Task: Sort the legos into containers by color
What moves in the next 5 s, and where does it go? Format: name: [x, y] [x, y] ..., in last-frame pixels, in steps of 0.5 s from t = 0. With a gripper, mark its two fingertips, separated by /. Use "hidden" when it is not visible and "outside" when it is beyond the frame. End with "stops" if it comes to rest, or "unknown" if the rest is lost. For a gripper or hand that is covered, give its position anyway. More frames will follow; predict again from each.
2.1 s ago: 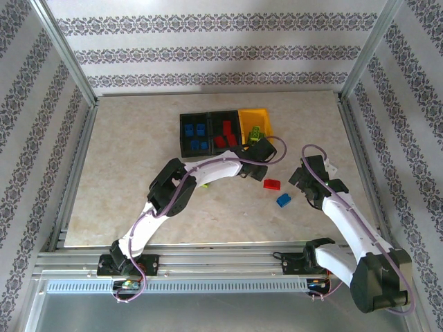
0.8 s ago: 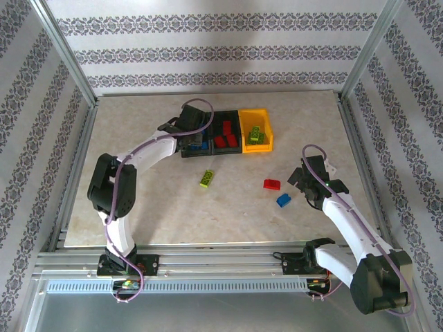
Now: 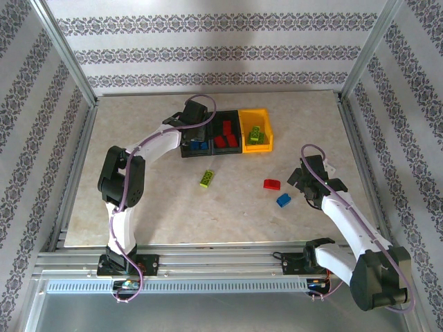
robot's left gripper: [188, 131]/[199, 132] [190, 131]/[203, 133] [232, 156]/[244, 161] [266, 182]/[276, 192] [278, 192]/[287, 202] [278, 194]/[285, 204] [279, 197]/[284, 203] [271, 195]/[276, 201] [241, 174]/[247, 179] [209, 152]/[215, 154] [191, 133]/[198, 134]
robot's right gripper: [298, 179]/[319, 194] [298, 179]/[319, 193] [299, 177]/[321, 191] [310, 180]/[331, 195] [311, 181]/[332, 197] [313, 179]/[333, 196] [313, 180]/[333, 197] [310, 180]/[331, 197] [302, 181]/[323, 196] [288, 178]/[312, 189] [278, 181]/[303, 188]

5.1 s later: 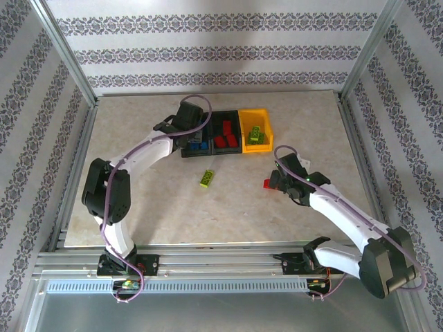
red lego brick: [272, 185] [272, 185] [272, 185] [272, 185] [272, 185] [272, 185] hidden [271, 184] [262, 176] [242, 158] [223, 140]
robot's left gripper: [189, 130]/[196, 131] [186, 129]/[193, 129] [186, 131]/[195, 132] [187, 132]/[196, 133] [181, 130]/[193, 130] [177, 134]/[192, 134] [174, 137]/[194, 136] [170, 137]/[193, 136] [166, 140]/[190, 139] [154, 152]/[179, 150] [153, 154]/[178, 151]
robot's right gripper: [277, 180]/[302, 188] [273, 178]/[298, 186] [270, 176]/[293, 183] [268, 175]/[291, 182] [264, 177]/[287, 184] [256, 186]/[278, 194] [256, 179]/[277, 187] [261, 178]/[273, 182] [259, 178]/[265, 179] [236, 155]/[242, 156] [223, 138]/[229, 138]

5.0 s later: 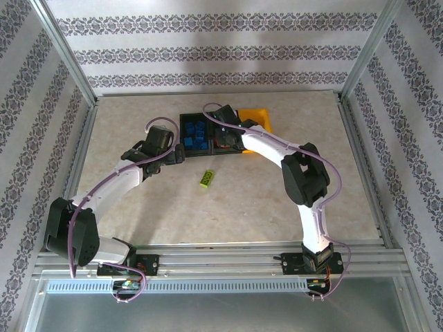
robot's right gripper: [223, 138]/[229, 138] [222, 134]/[228, 134] [220, 135]/[231, 134] [215, 132]/[231, 130] [212, 169]/[234, 167] [200, 179]/[219, 178] [196, 180]/[210, 178] [200, 179]/[207, 178] [226, 162]/[232, 161] [245, 133]/[251, 134] [248, 123]/[253, 123]

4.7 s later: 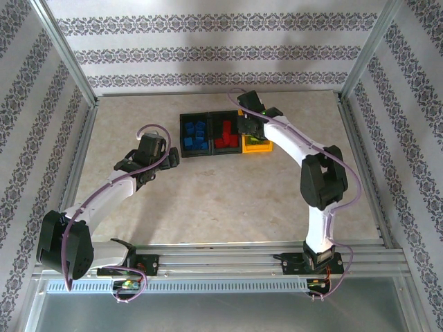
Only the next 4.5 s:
robot's left gripper: [147, 159]/[172, 154] [147, 159]/[172, 154] [146, 158]/[171, 154] [133, 158]/[159, 153] [114, 166]/[141, 160] [106, 164]/[133, 157] [118, 161]/[144, 158] [134, 159]/[158, 161] [132, 152]/[155, 153] [132, 152]/[156, 153]
robot's right gripper: [246, 126]/[252, 127] [247, 123]/[253, 124] [243, 123]/[255, 123] [252, 124]/[267, 124] [278, 146]/[303, 149] [307, 149]/[332, 159] [306, 155]/[332, 163] [298, 157]/[323, 161] [290, 154]/[314, 156] [287, 149]/[311, 150]

